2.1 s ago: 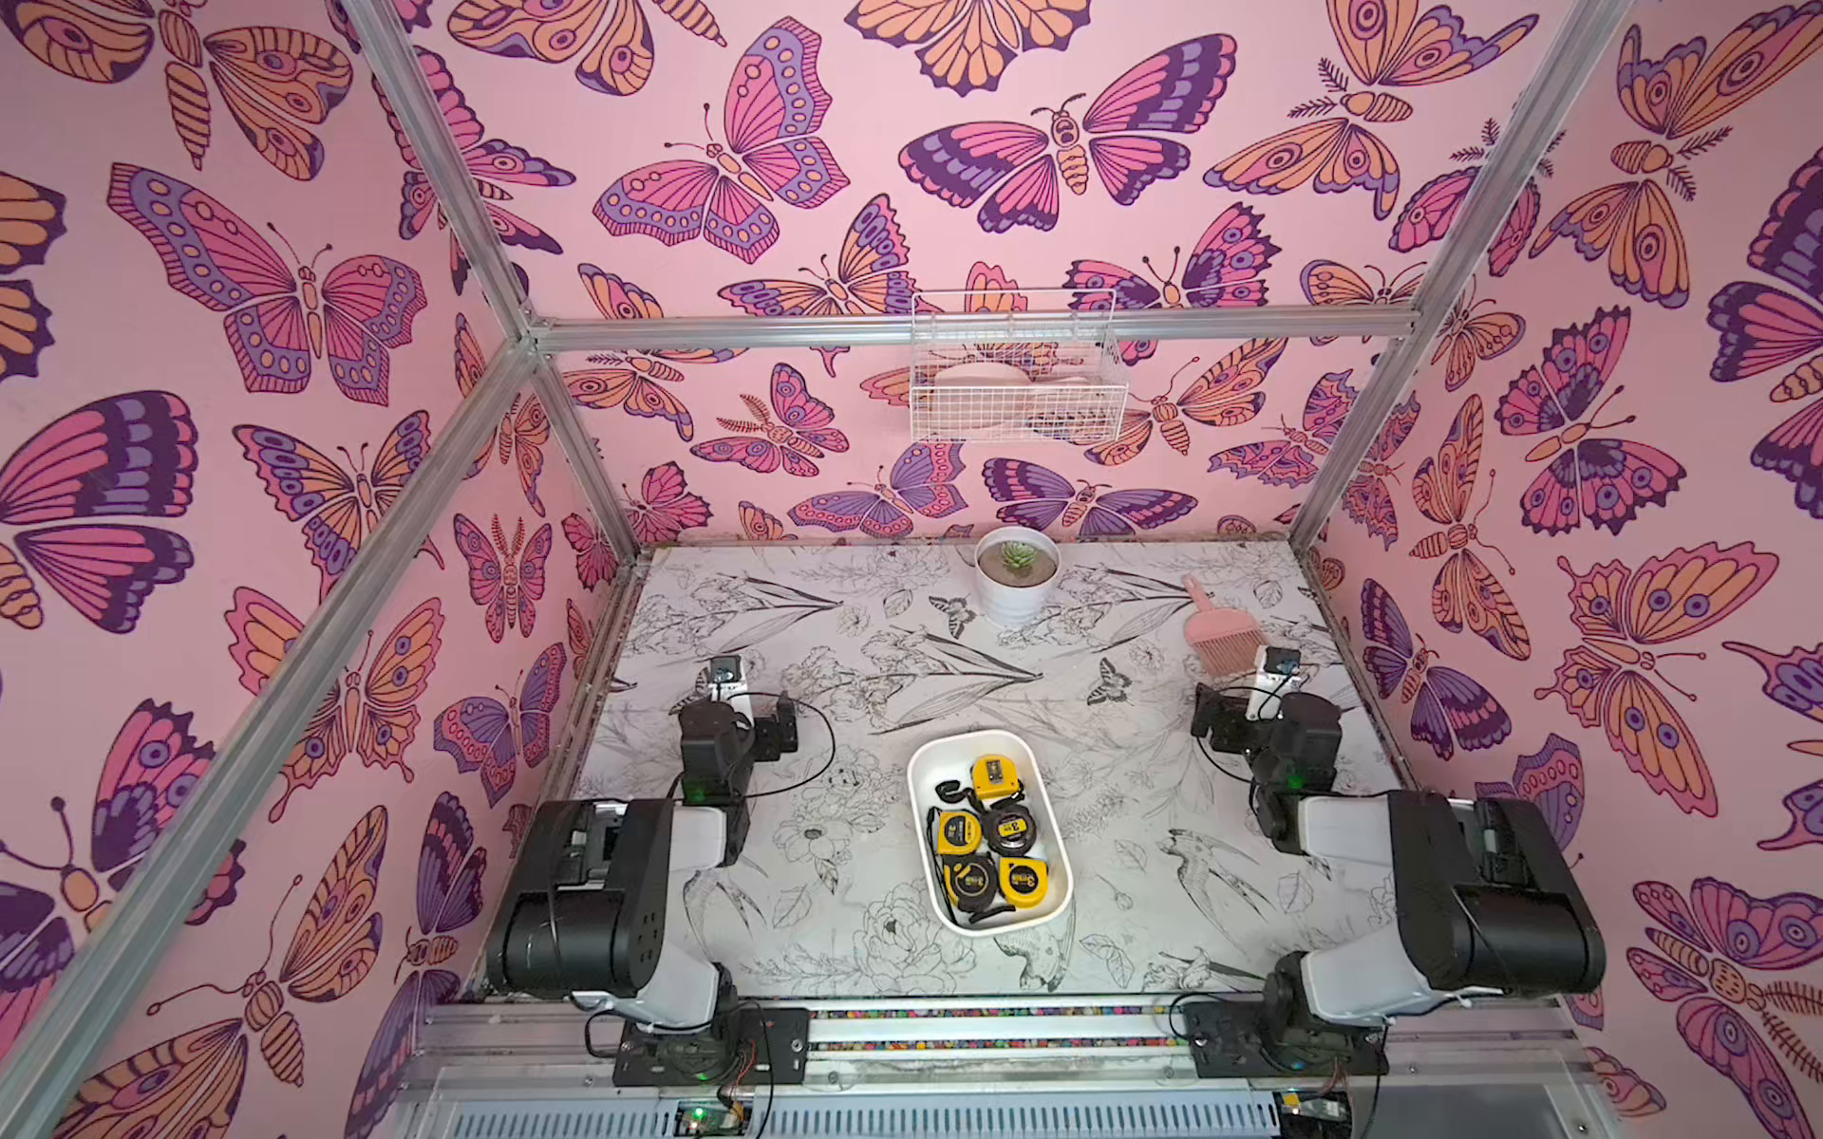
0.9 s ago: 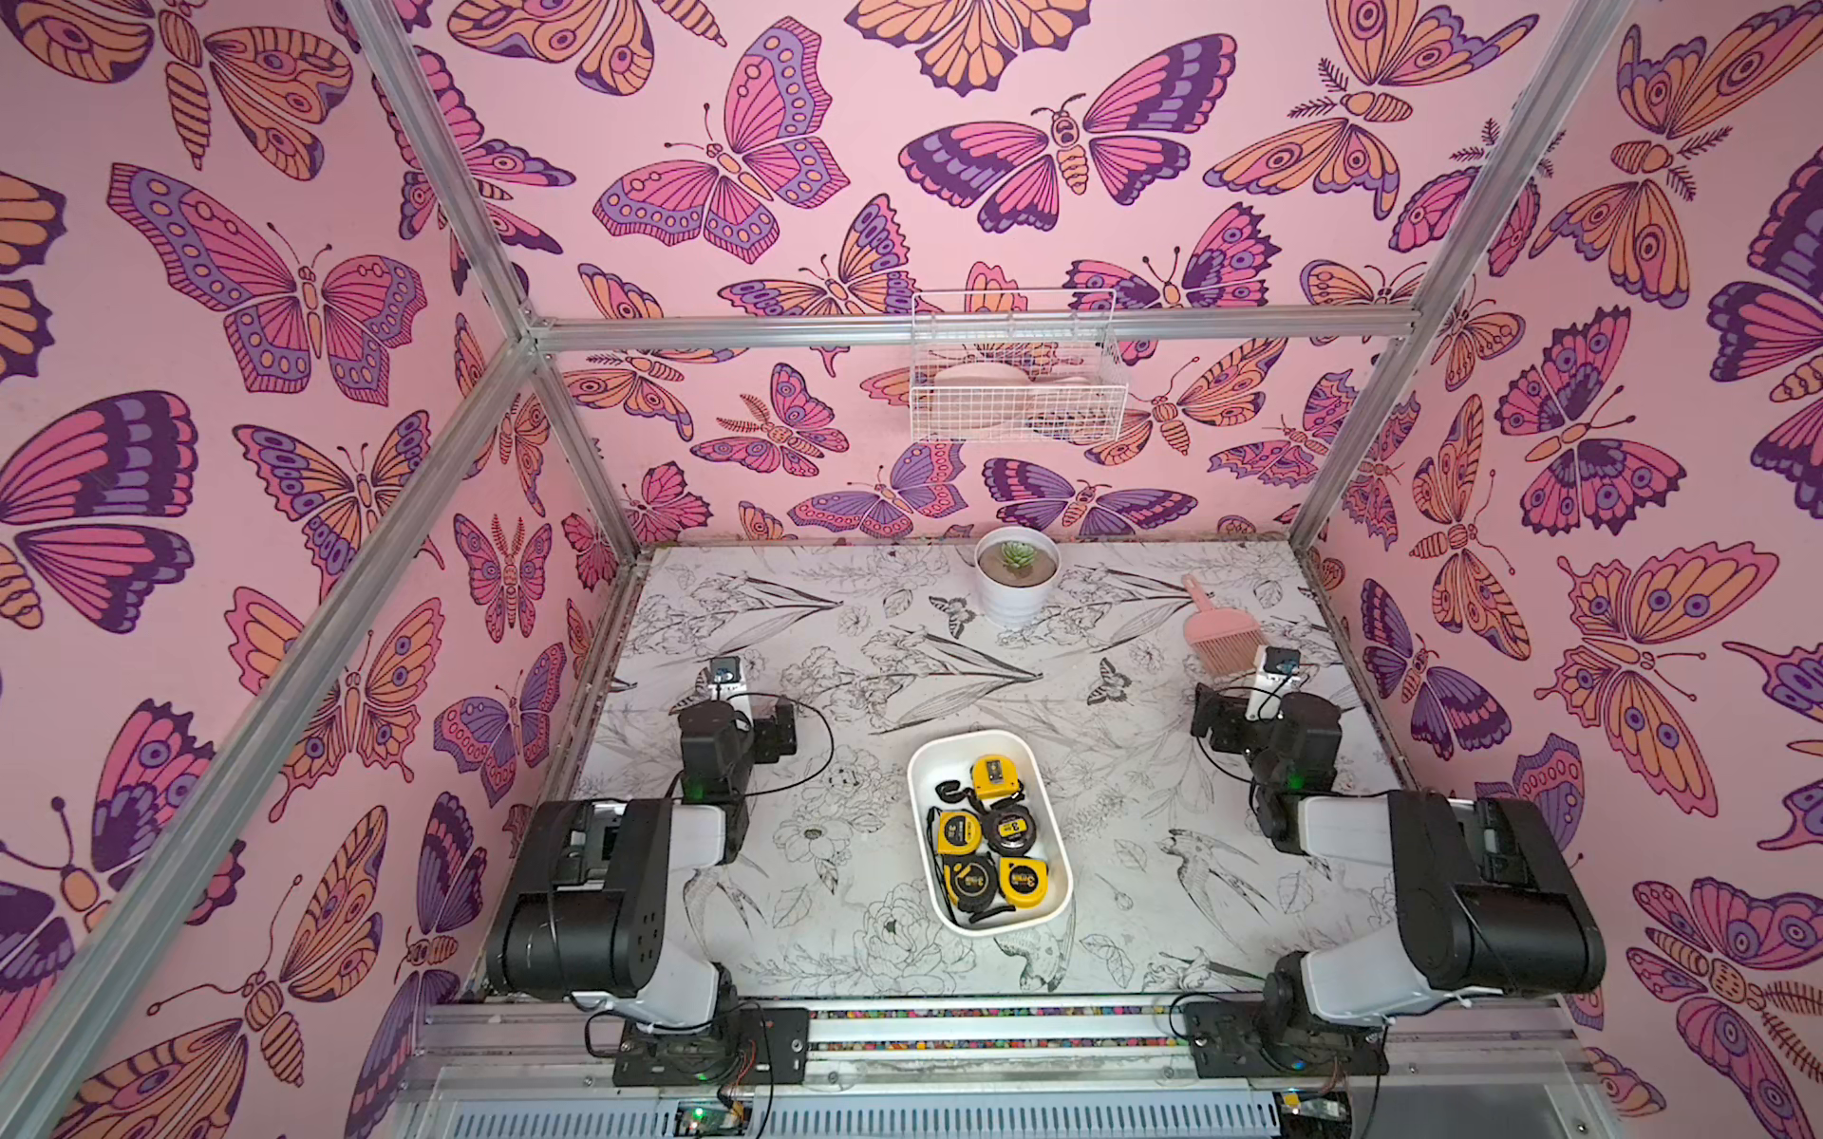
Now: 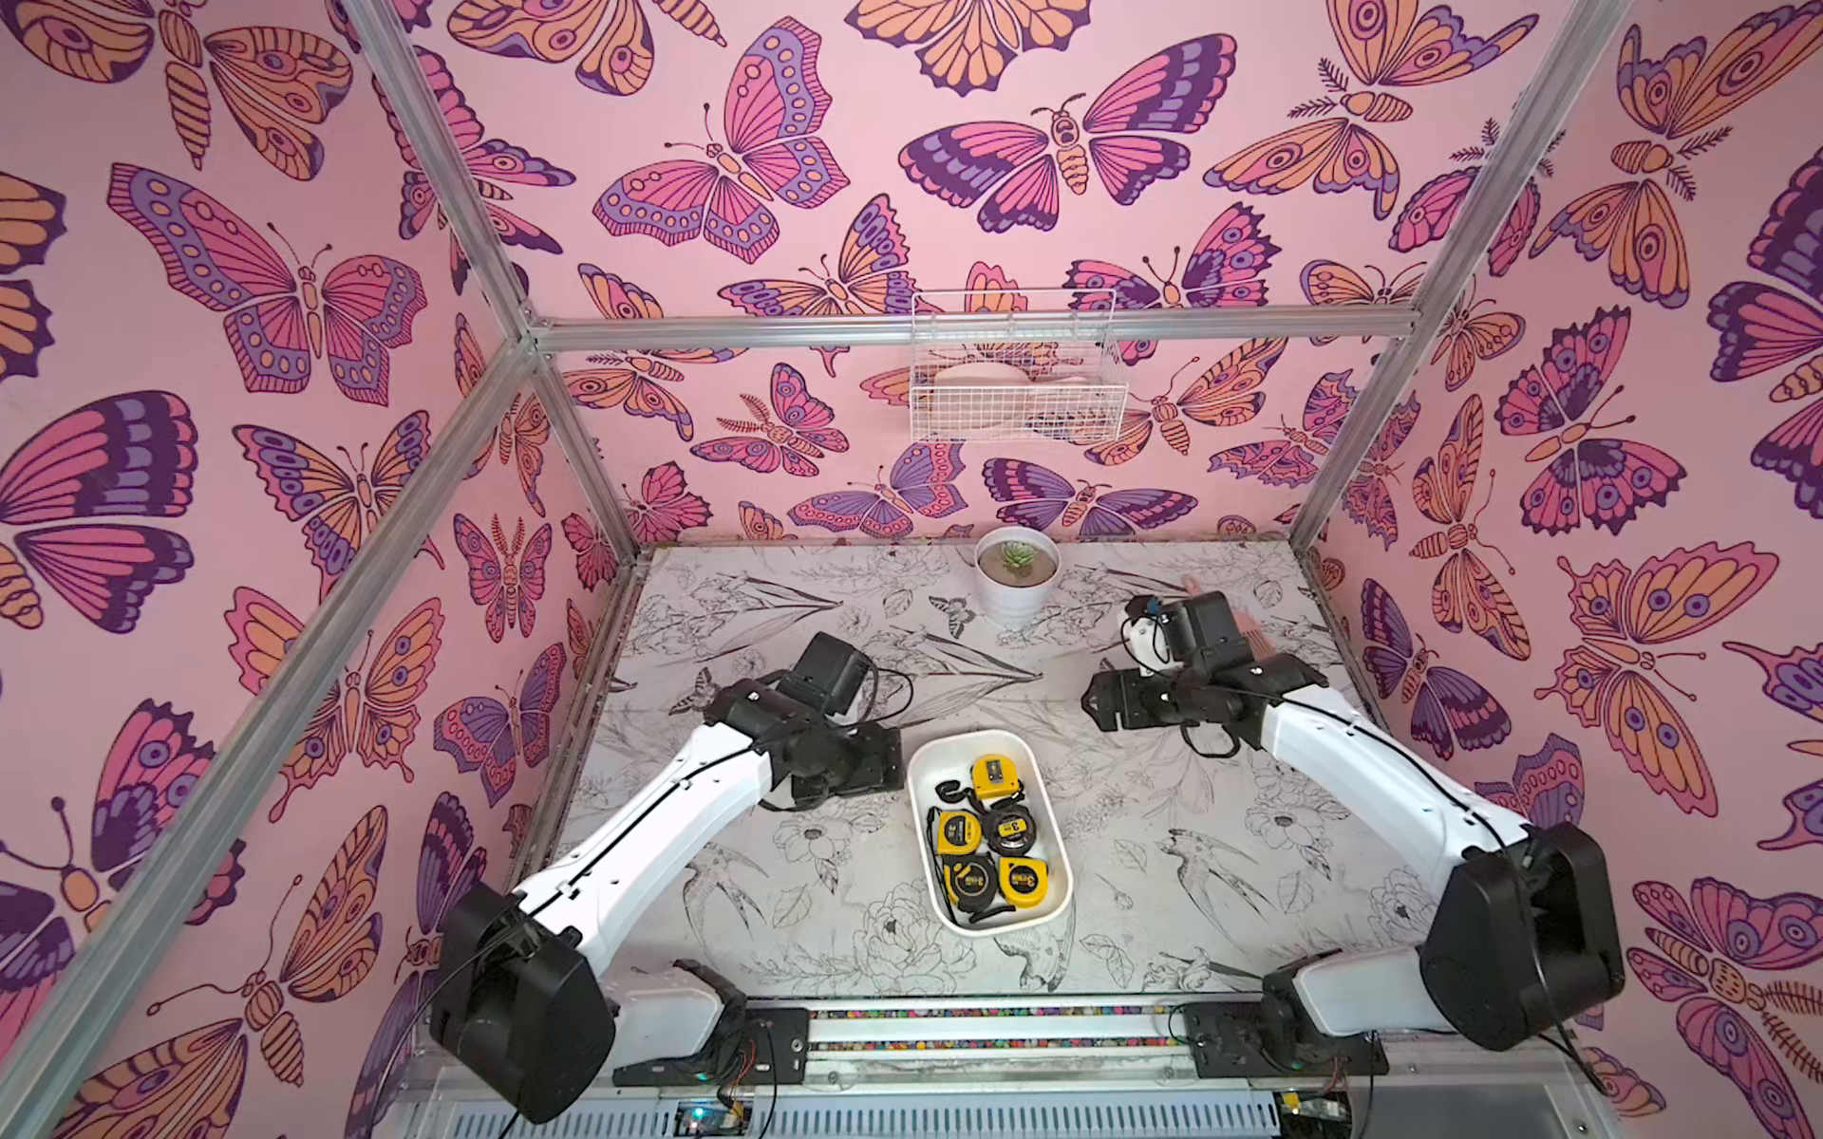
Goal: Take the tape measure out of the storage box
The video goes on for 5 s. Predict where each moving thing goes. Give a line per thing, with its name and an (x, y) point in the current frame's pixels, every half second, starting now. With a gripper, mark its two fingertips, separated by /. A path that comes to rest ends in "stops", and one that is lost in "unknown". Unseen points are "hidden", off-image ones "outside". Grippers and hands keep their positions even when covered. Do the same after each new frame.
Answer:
white storage box: (988, 831) (988, 831) (986, 831) (974, 792) (971, 772) (971, 772) (971, 772) (978, 772) stops
black tape measure with yellow label: (1008, 829) (1008, 829) (1008, 829) (993, 796) (991, 777) hidden hidden hidden hidden hidden (1008, 780)
round yellow tape measure: (957, 831) (957, 831) (954, 831) (942, 795) (940, 775) (940, 775) (940, 775) (949, 772) (957, 769) stops
black tape measure with yellow ring: (971, 883) (971, 883) (968, 883) (951, 843) (951, 823) stops
yellow tape measure with black label: (1023, 883) (1023, 883) (1020, 883) (1003, 847) (1003, 829) stops
robot's left gripper: (841, 785)/(902, 773) (872, 824)/(930, 817) (909, 789)/(915, 788) (904, 753)/(909, 752) (889, 732)/(916, 724) (871, 710)/(922, 697) (837, 692)/(894, 676) stops
robot's right gripper: (1083, 703)/(1141, 697) (1050, 778)/(1102, 753) (1026, 817)/(1065, 775) (996, 806)/(1028, 762) (982, 810)/(1010, 763) (974, 800)/(1002, 754) (971, 791)/(996, 751) (985, 786)/(1004, 760) (980, 800)/(1009, 757) (998, 794)/(1028, 750) (1006, 810)/(1039, 766)

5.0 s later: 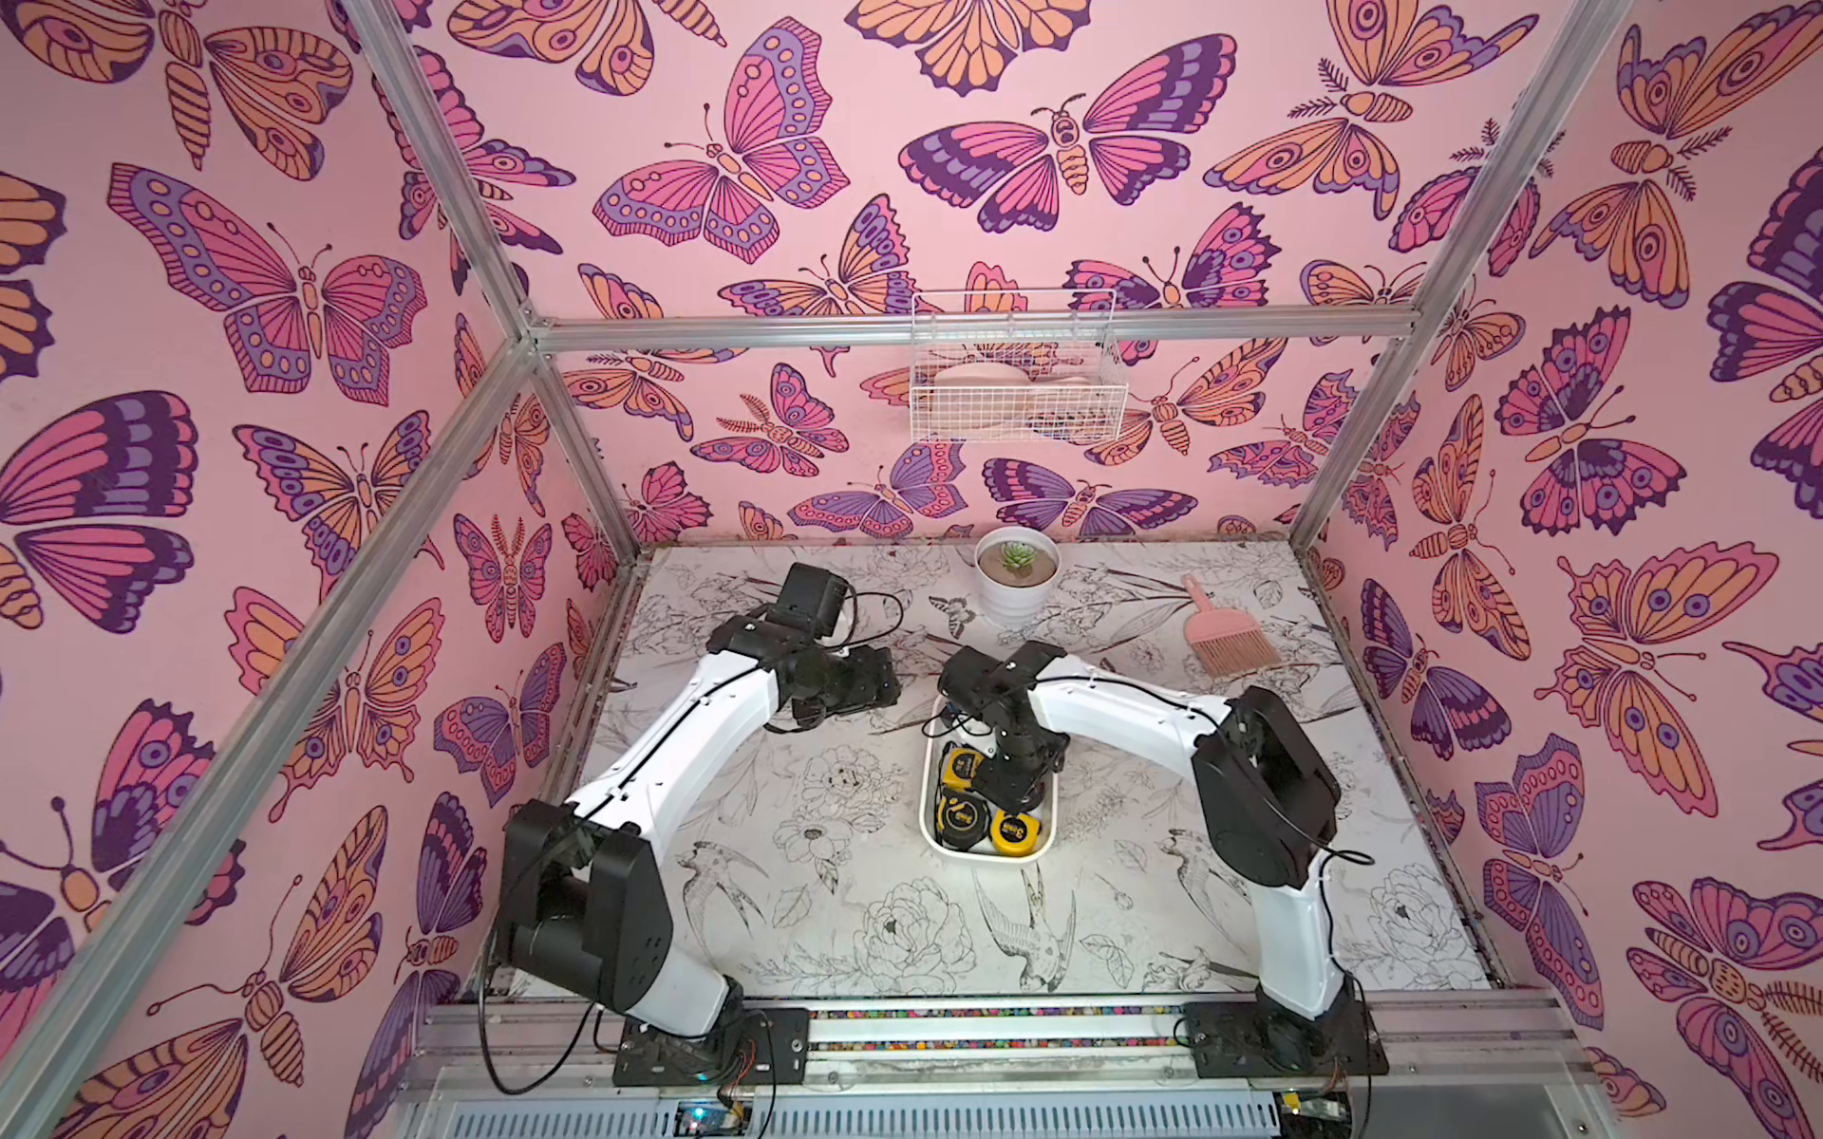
black tape measure with yellow label: (1008, 780) (1010, 780) (1011, 776) (1021, 745) (1076, 709) (1148, 717) (1164, 738) stops
robot's left gripper: (840, 704)/(897, 690) (836, 708)/(892, 693) (836, 708)/(892, 694) (850, 706)/(905, 693) (893, 709)/(948, 706) (917, 709)/(972, 711) (924, 710)/(979, 713) (916, 715)/(971, 720) (914, 706)/(970, 714) (940, 736)/(995, 753) (947, 749)/(999, 766)
robot's right gripper: (1006, 810)/(1039, 766) (1002, 816)/(1034, 777) (1004, 817)/(1036, 780) (1002, 779)/(1037, 741) (1073, 714)/(1118, 689) (1122, 737)/(1170, 721) (1138, 760)/(1186, 749) (1135, 757)/(1187, 748) (1137, 729)/(1207, 719) (1135, 691)/(1206, 682) (1117, 695)/(1186, 686)

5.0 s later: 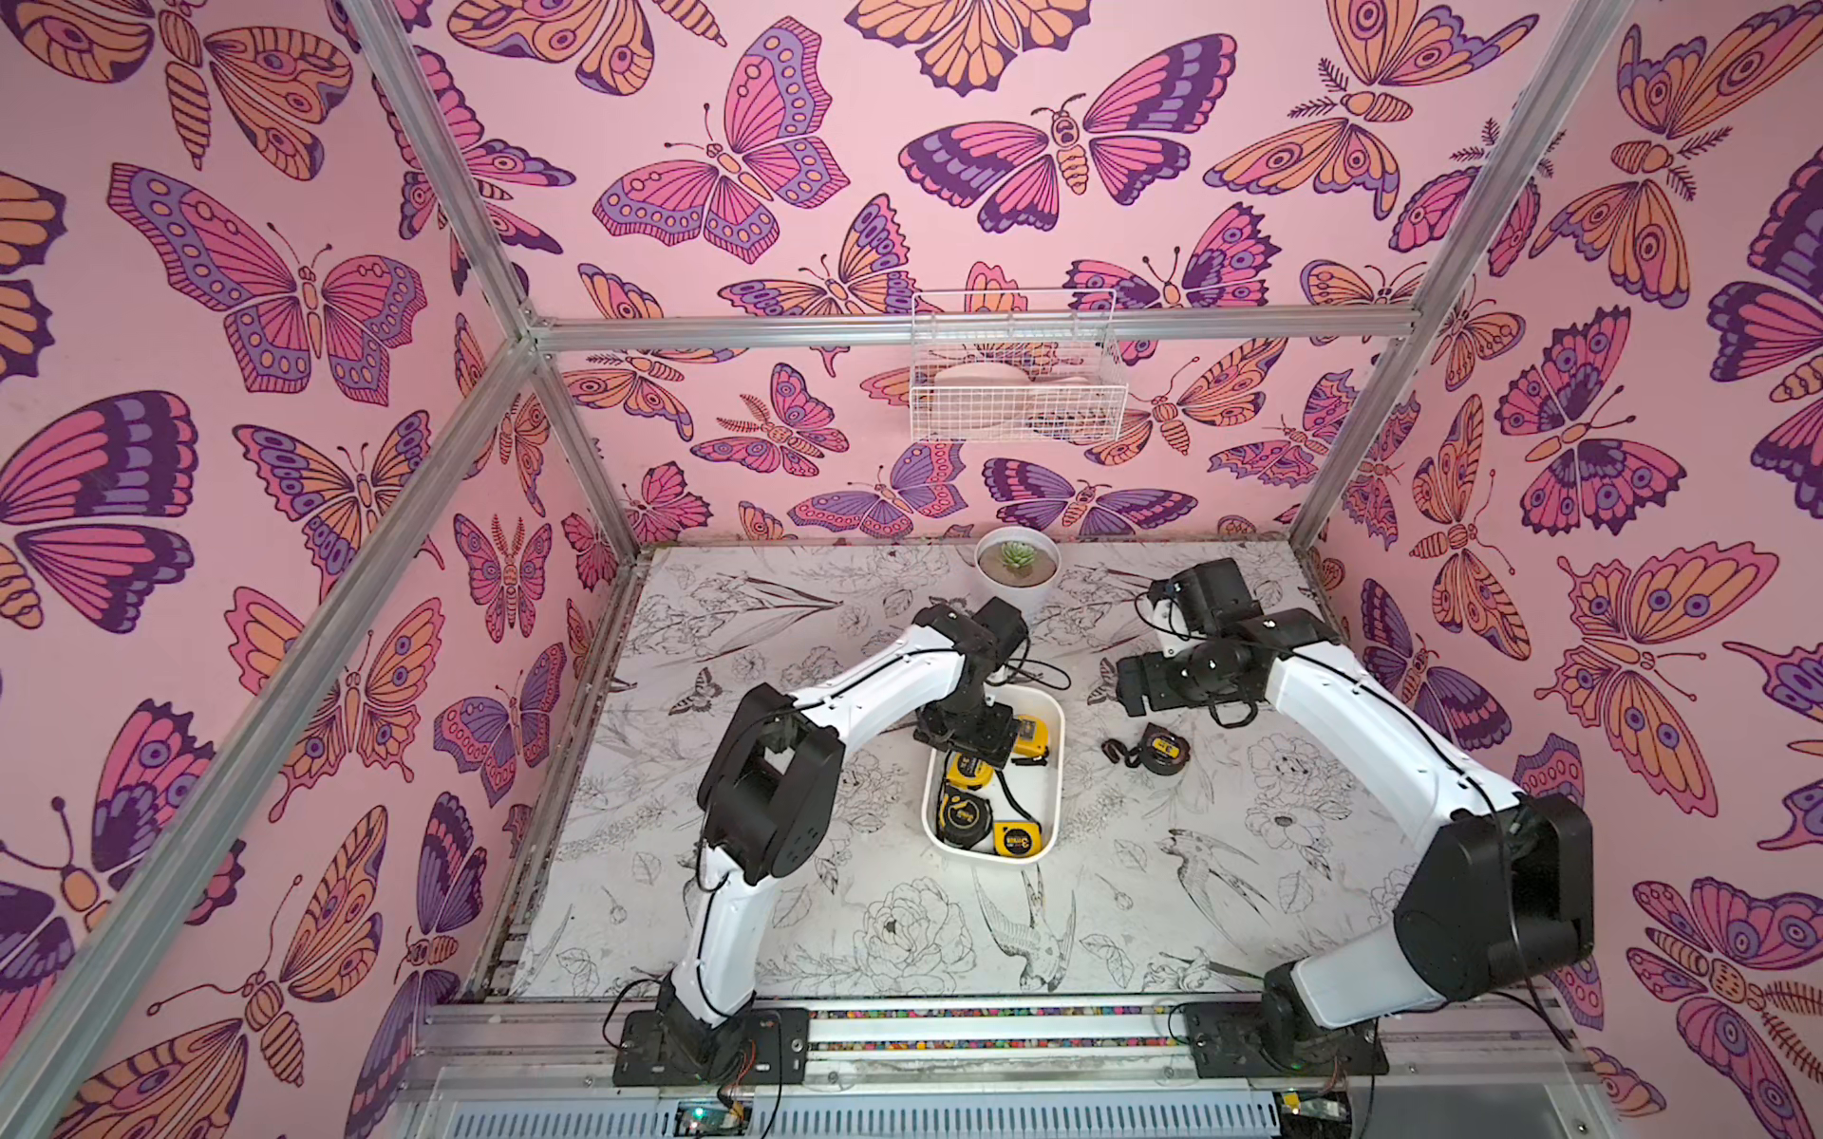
round yellow tape measure: (968, 766) (963, 766) (960, 766) (963, 760) (977, 726) (995, 704) (1015, 706) (1033, 702) (1043, 699) (1050, 698) (1058, 698)
robot's left gripper: (947, 749)/(999, 766) (947, 762)/(998, 779) (943, 771)/(982, 784) (947, 760)/(987, 772) (965, 736)/(1007, 739) (997, 723)/(1038, 716) (1008, 718)/(1048, 705) (1032, 717)/(1070, 698) (1038, 711)/(1075, 689) (1040, 713)/(1076, 690) (1044, 717)/(1093, 689)
robot's right gripper: (1117, 695)/(1186, 686) (1117, 697)/(1186, 687) (1124, 690)/(1194, 680) (1101, 714)/(1165, 708) (1083, 761)/(1140, 753) (1042, 745)/(1090, 736) (1025, 730)/(1063, 727) (1034, 711)/(1062, 711) (1045, 705)/(1060, 706) stops

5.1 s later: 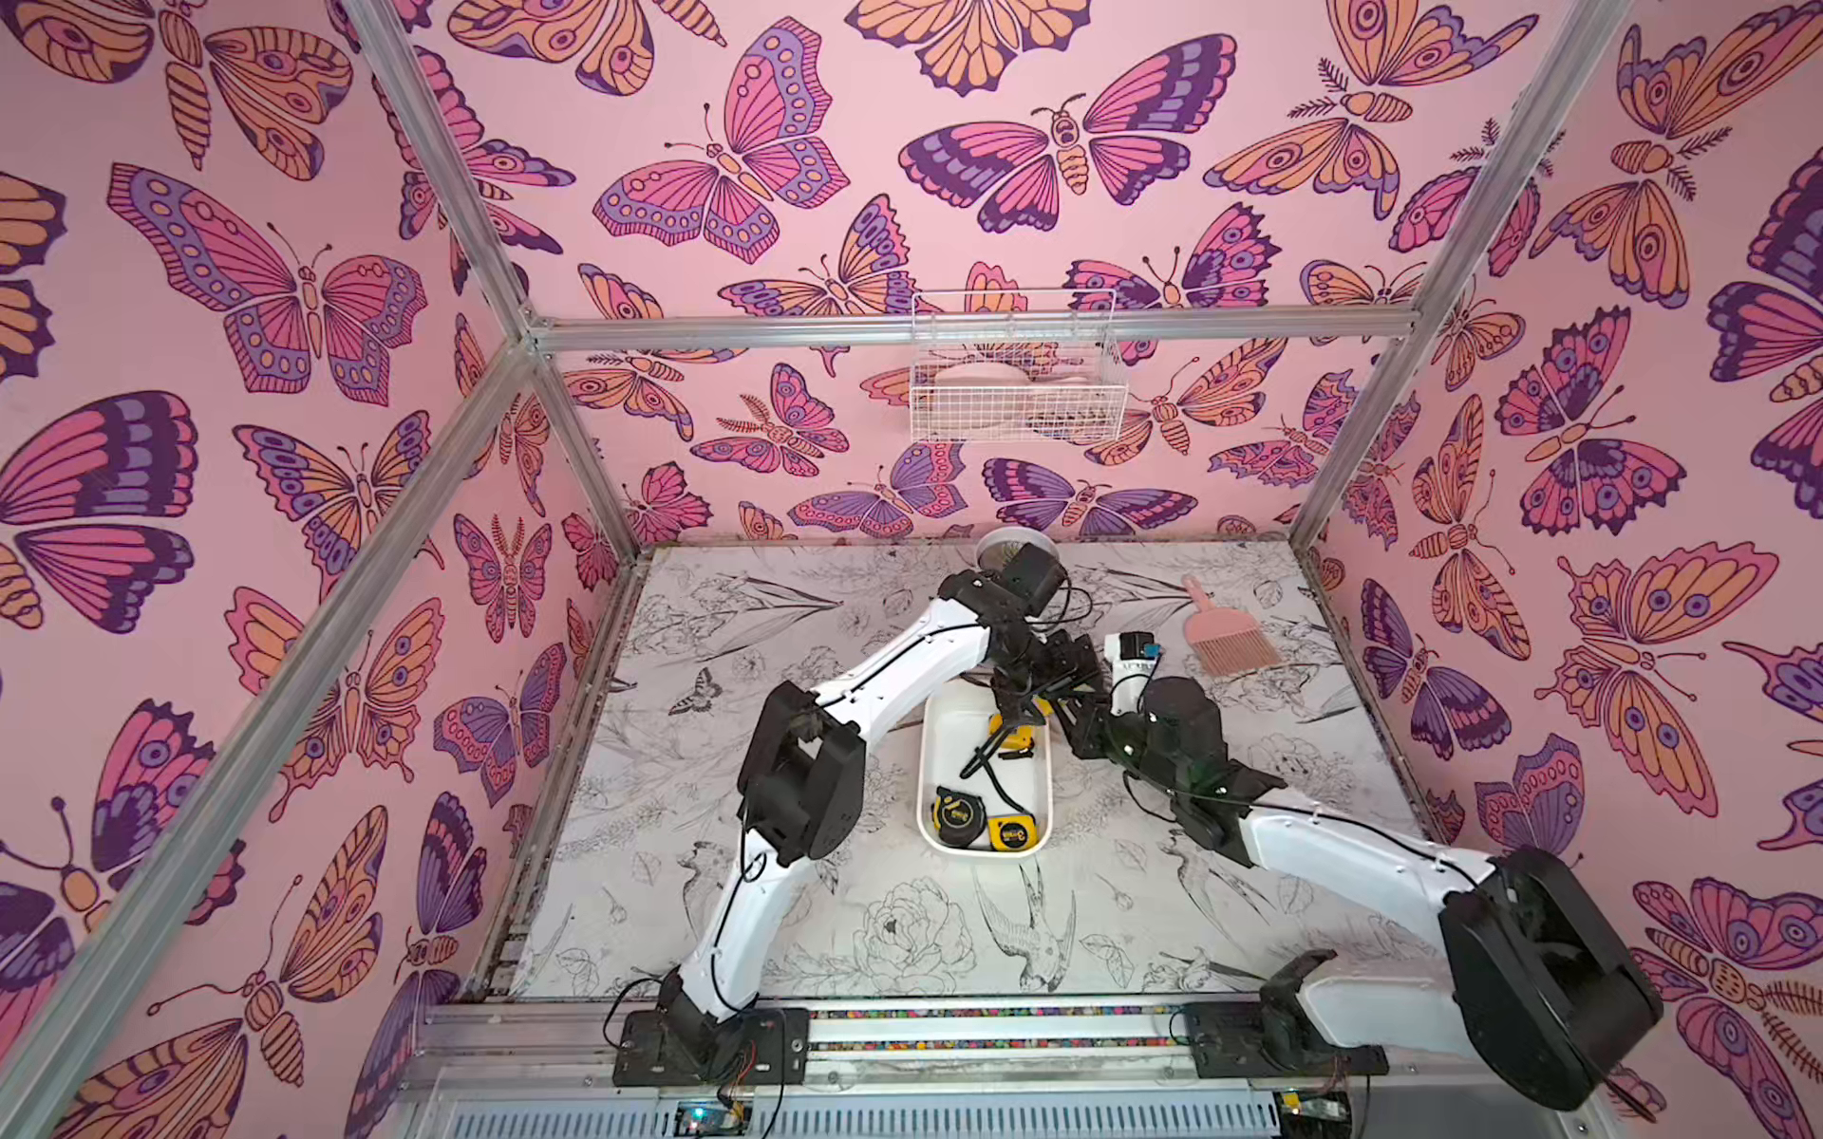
round yellow tape measure: (1060, 698) (1130, 684) (1183, 691) stops
robot's left gripper: (1045, 722)/(1105, 690) (1025, 686)/(1090, 657) (967, 681)/(1038, 680) (962, 709)/(1030, 727) (970, 712)/(1035, 734) (968, 726)/(1031, 750) (959, 731)/(1021, 754) (944, 727)/(1004, 743) (954, 724)/(1011, 740) (968, 737)/(998, 746) (948, 726)/(1010, 748)
robot's right gripper: (1051, 695)/(1065, 695) (1112, 706)/(1126, 710) (1180, 699)/(1194, 706) (1183, 702)/(1195, 711) (1189, 685)/(1206, 701) (1194, 662)/(1234, 695) (1173, 656)/(1220, 687) (1166, 661)/(1215, 689) (1170, 655)/(1219, 682) stops

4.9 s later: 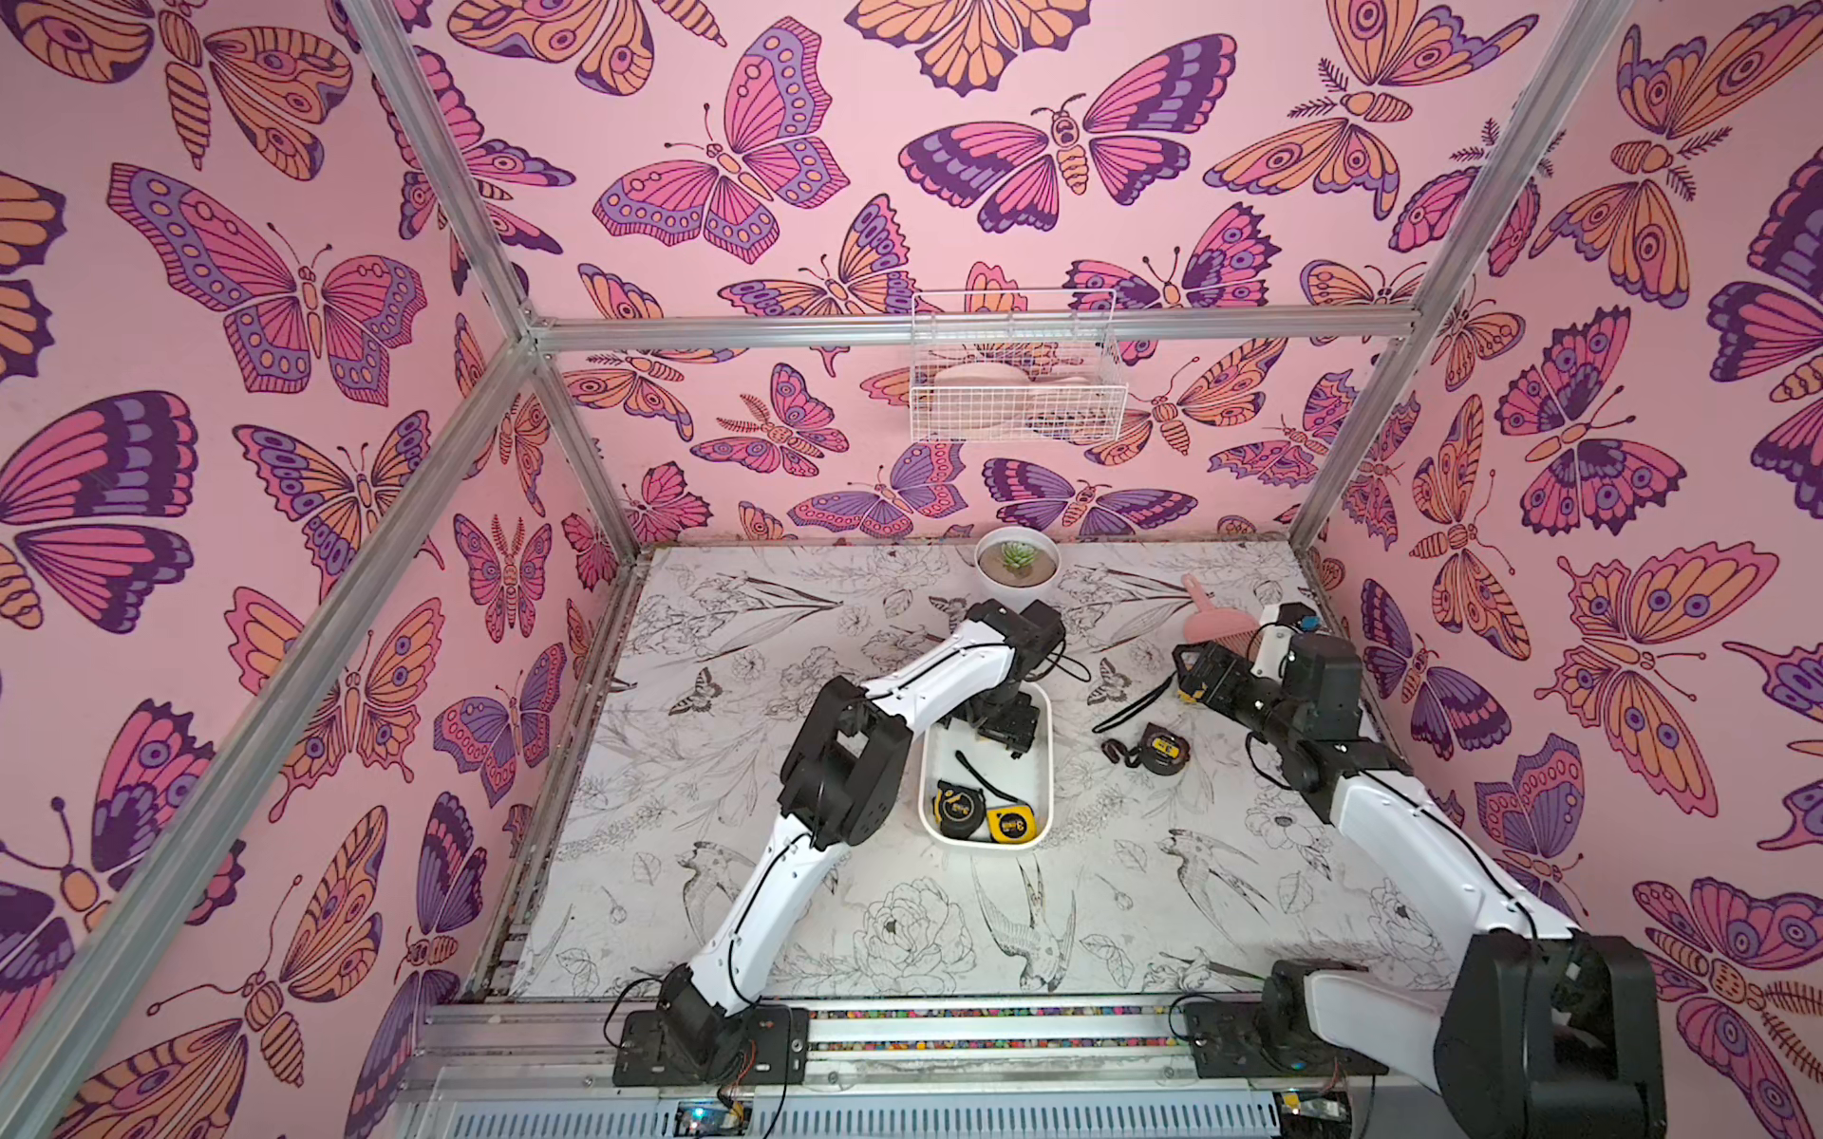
squarish yellow tape measure: (994, 720) (994, 720) (994, 720) (992, 721) (989, 720) (1002, 707) (1031, 686) (1037, 689) (1041, 688) (1045, 686) (1087, 681)
robot's left gripper: (950, 727)/(1009, 748) (952, 729)/(1016, 742) (958, 720)/(1024, 721) (965, 728)/(1017, 721) (964, 729)/(1003, 725) (984, 699)/(1027, 692) (1015, 691)/(1057, 678) (1024, 692)/(1066, 679) (1028, 682)/(1069, 667) (1025, 690)/(1084, 671) (1004, 668)/(1072, 650)
robot's right gripper: (1176, 650)/(1226, 677) (1178, 650)/(1227, 677) (1175, 651)/(1225, 677) (1172, 652)/(1221, 677) (1167, 654)/(1215, 677) (1098, 724)/(1138, 736) (1048, 726)/(1082, 726) (1036, 692)/(1060, 695) (1041, 680)/(1046, 682) (1040, 684)/(1049, 686) (1096, 684)/(1106, 688)

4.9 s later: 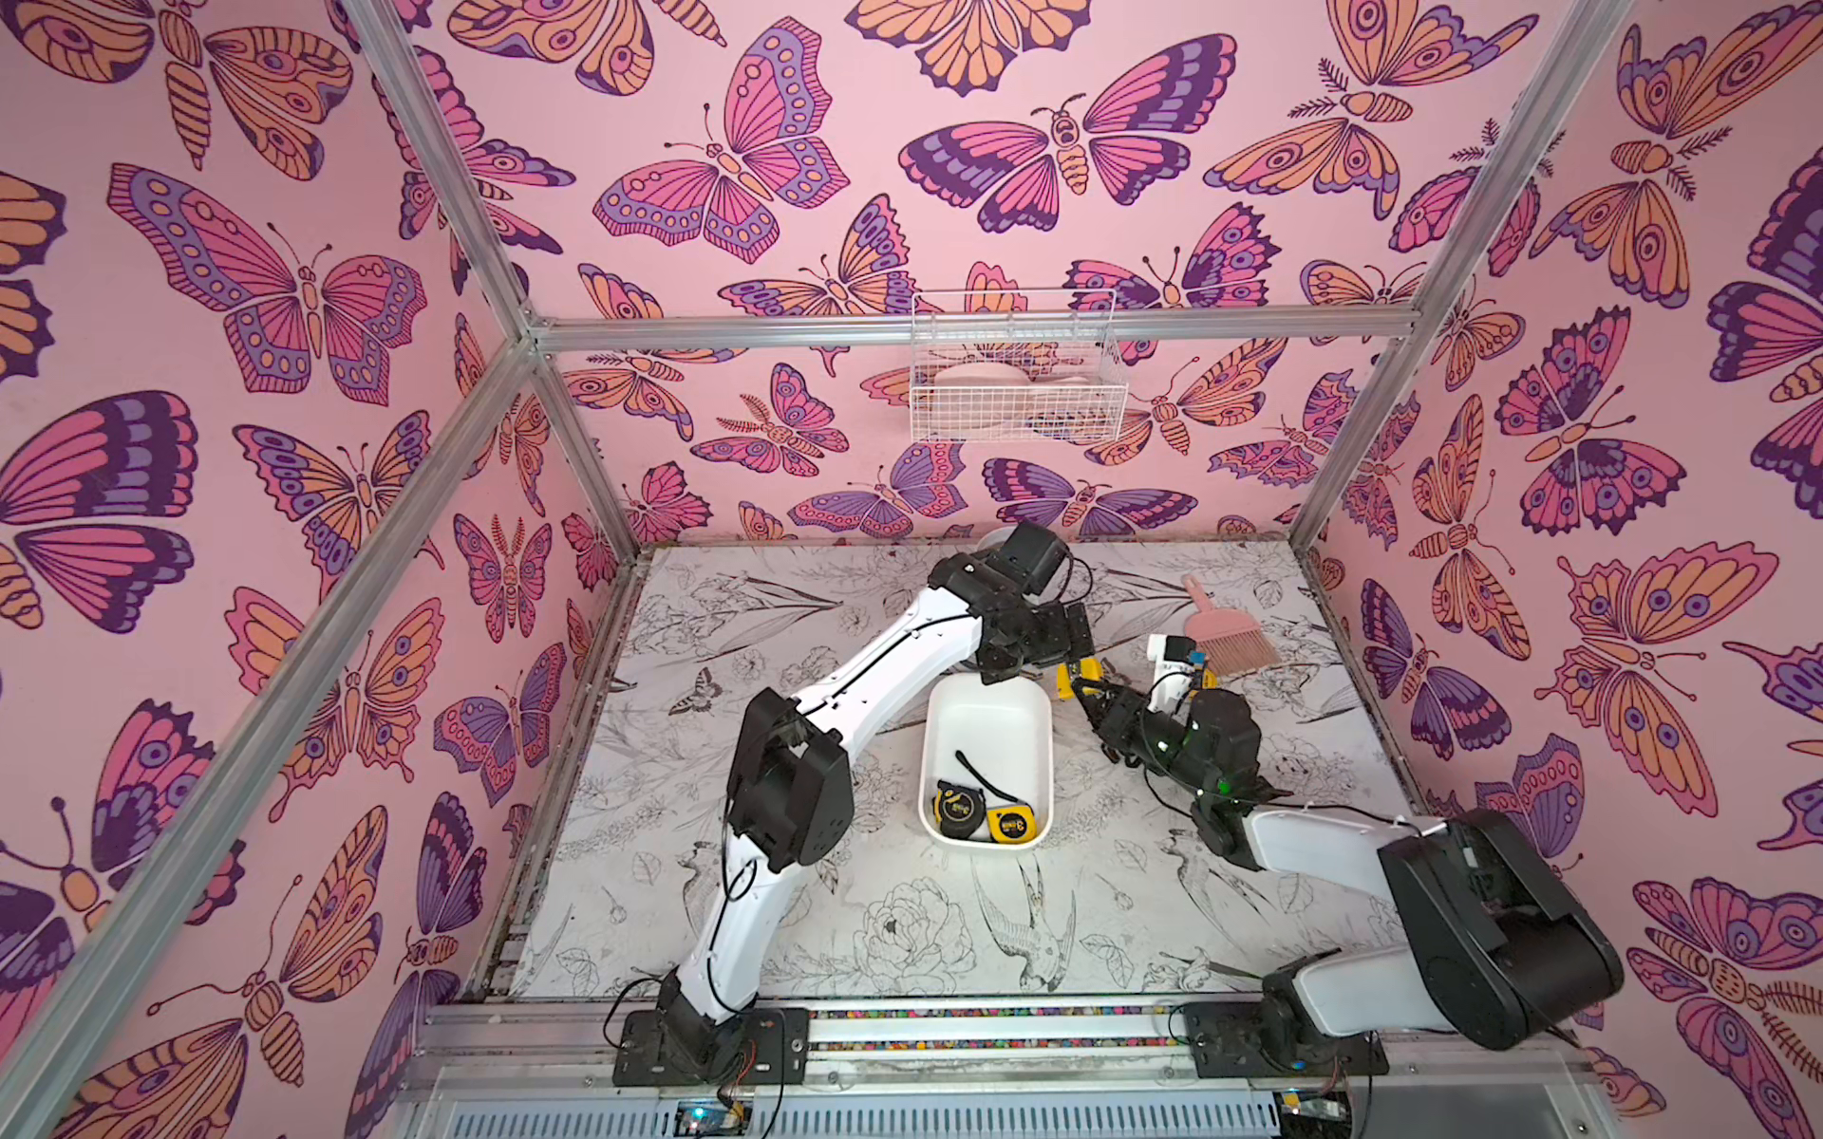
squarish yellow tape measure: (1080, 678) (1109, 691) (1110, 709) stops
black tape measure with yellow ring: (960, 809) (960, 809) (960, 809) (960, 809) (960, 809) (960, 811) (965, 811) (971, 809) (975, 781) (992, 719) (1011, 692)
robot's left gripper: (1018, 671)/(1087, 651) (952, 672)/(1022, 664) (923, 697)/(994, 697) (940, 731)/(1010, 752) (944, 781)/(1010, 813) (933, 805)/(1001, 832) (939, 812)/(995, 825) (947, 812)/(994, 825) (949, 787)/(995, 799) (967, 739)/(1014, 740) (1005, 703)/(1052, 692)
robot's right gripper: (1075, 683)/(1084, 686) (1124, 689)/(1134, 696) (1102, 715)/(1112, 724) (1100, 694)/(1145, 720) (1112, 677)/(1163, 700) (1117, 681)/(1168, 702) (1121, 681)/(1174, 701) (1122, 683)/(1176, 703) (1119, 689)/(1171, 706) (1100, 723)/(1140, 737) (1055, 747)/(1088, 742)

